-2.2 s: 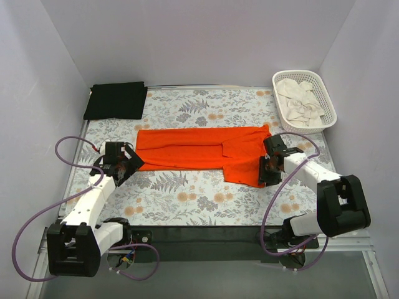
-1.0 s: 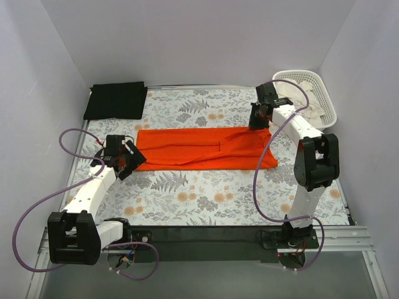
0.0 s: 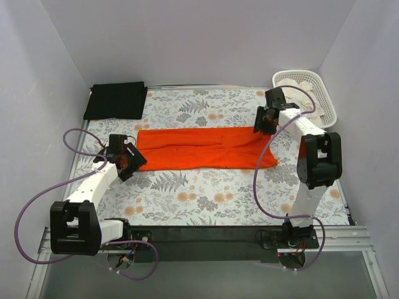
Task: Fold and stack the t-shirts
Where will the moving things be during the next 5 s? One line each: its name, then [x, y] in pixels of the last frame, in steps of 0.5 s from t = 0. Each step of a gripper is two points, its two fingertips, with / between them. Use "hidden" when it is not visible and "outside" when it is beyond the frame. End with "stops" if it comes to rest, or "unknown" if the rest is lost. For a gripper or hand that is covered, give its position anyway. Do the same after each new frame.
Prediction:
orange t-shirt: [206, 148] [206, 148] [208, 153] [209, 157] stops
robot's left gripper: [132, 174]/[144, 164] [132, 174]/[143, 164] [135, 171]/[139, 167] [135, 179]/[137, 176] [123, 182]/[135, 168] [122, 174]/[136, 163] [125, 176]/[139, 165] [125, 174]/[139, 163] stops
robot's right gripper: [255, 132]/[264, 133] [270, 157]/[279, 162] [275, 169]/[275, 170] [281, 176]/[282, 177] [281, 155]/[288, 159] [233, 140]/[239, 140] [225, 143]/[230, 143] [226, 147]/[230, 146] [227, 146]/[228, 146] [226, 143]/[227, 143] [232, 148]/[238, 147]

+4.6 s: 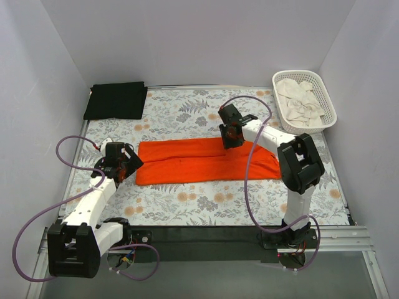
orange t-shirt: [210, 159] [210, 159] [210, 159] [210, 159] [209, 155] [208, 155] [206, 156] [208, 154] [212, 151] stops
robot's left gripper: [125, 173]/[139, 163] [140, 171]/[151, 162] [142, 168]/[154, 158] [150, 152]/[164, 143] [151, 153]/[162, 147] [165, 184]/[178, 174] [162, 169]/[176, 163] [166, 176]/[177, 172] [188, 181]/[200, 175] [164, 184]/[181, 177] [157, 197]/[175, 192]
robot's right gripper: [227, 148]/[232, 146] [261, 164]/[267, 164] [278, 170]/[283, 173] [262, 163]/[267, 166] [258, 153]/[263, 155] [251, 116]/[256, 117] [240, 121]/[245, 122] [234, 134]/[238, 136] [236, 113]/[241, 115] [238, 124]/[245, 125] [222, 191]/[231, 191]

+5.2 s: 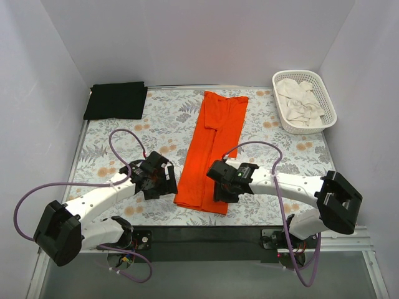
robot's left gripper: [159, 197]/[177, 193] [162, 199]/[179, 195] [162, 200]/[179, 196] [164, 205]/[180, 202] [166, 199]/[181, 196] [169, 202]/[180, 201] [170, 202]/[181, 202] [178, 202]/[181, 202] [174, 215]/[176, 215] [180, 189]/[182, 189] [185, 149]/[188, 149]
robot's right gripper: [216, 200]/[225, 201] [221, 212]/[231, 214] [223, 212]/[230, 214] [224, 213]/[224, 213] [224, 213]/[224, 213] [224, 213]/[224, 213] [224, 213]/[224, 213] [224, 213]/[224, 214] [221, 224]/[222, 224] [223, 194]/[224, 194] [230, 158]/[231, 158]

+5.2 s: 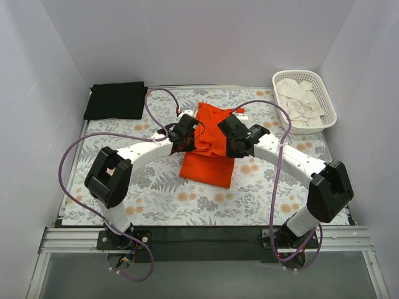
orange t-shirt: [212, 145] [212, 144] [212, 144] [212, 144] [212, 144] [212, 144] [210, 149] [208, 158] stops
robot's left gripper: [188, 146]/[190, 146] [189, 142]/[191, 142] [188, 147]/[190, 147] [179, 146]/[194, 145] [182, 158]/[187, 157] [183, 171]/[187, 170] [185, 175]/[188, 174] [183, 185]/[187, 183] [184, 163]/[187, 161] [174, 166]/[185, 162] [169, 192]/[186, 188]
robot's right gripper: [233, 155]/[234, 155] [234, 155]/[235, 155] [234, 157]/[235, 157] [231, 154]/[239, 154] [220, 153]/[226, 152] [218, 153]/[222, 152] [224, 131]/[228, 131] [224, 161]/[229, 161] [226, 186]/[227, 186] [229, 184]/[232, 184] [227, 191]/[236, 192]

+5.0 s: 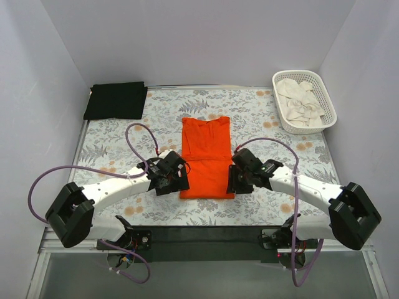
orange t-shirt: [207, 158] [207, 158] [207, 158] [207, 158] [207, 158] [203, 174] [200, 183] [199, 175] [198, 167] [198, 162] [198, 161]
robot's left gripper: [169, 192]/[186, 188] [168, 194]/[185, 190] [169, 195]/[186, 191] [171, 197]/[185, 194] [180, 198]/[188, 198] [180, 208]/[182, 208] [177, 216]/[180, 216] [172, 170]/[175, 169] [171, 159]/[173, 158] [169, 158]/[171, 157] [170, 156]/[172, 155]
robot's right gripper: [227, 191]/[236, 192] [230, 195]/[238, 195] [229, 197]/[231, 197] [229, 197]/[230, 197] [229, 197]/[230, 197] [232, 206]/[233, 206] [230, 204]/[231, 203] [221, 152]/[222, 152] [219, 140]/[220, 140] stops

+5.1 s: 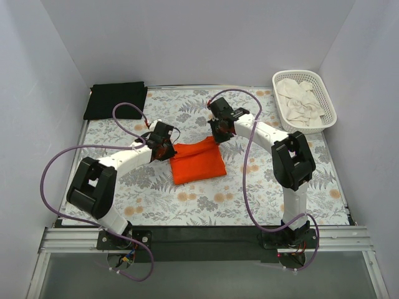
robot's left gripper: [170, 155]/[172, 154] [161, 154]/[173, 150] [159, 158]/[171, 154] [159, 159]/[172, 155] [164, 155]/[174, 150] [170, 151]/[172, 150] [170, 150]/[172, 149] [167, 150]/[176, 147] [173, 146]/[179, 145] [179, 171]/[183, 170] [176, 170]/[184, 168]
robot's right gripper: [218, 142]/[219, 142] [215, 142]/[223, 140] [211, 149]/[215, 148] [211, 145]/[219, 144] [215, 143]/[222, 144] [218, 143]/[219, 143] [219, 139]/[220, 140] [217, 144]/[226, 144] [202, 143]/[206, 143] [196, 154]/[199, 154] [206, 124]/[211, 124]

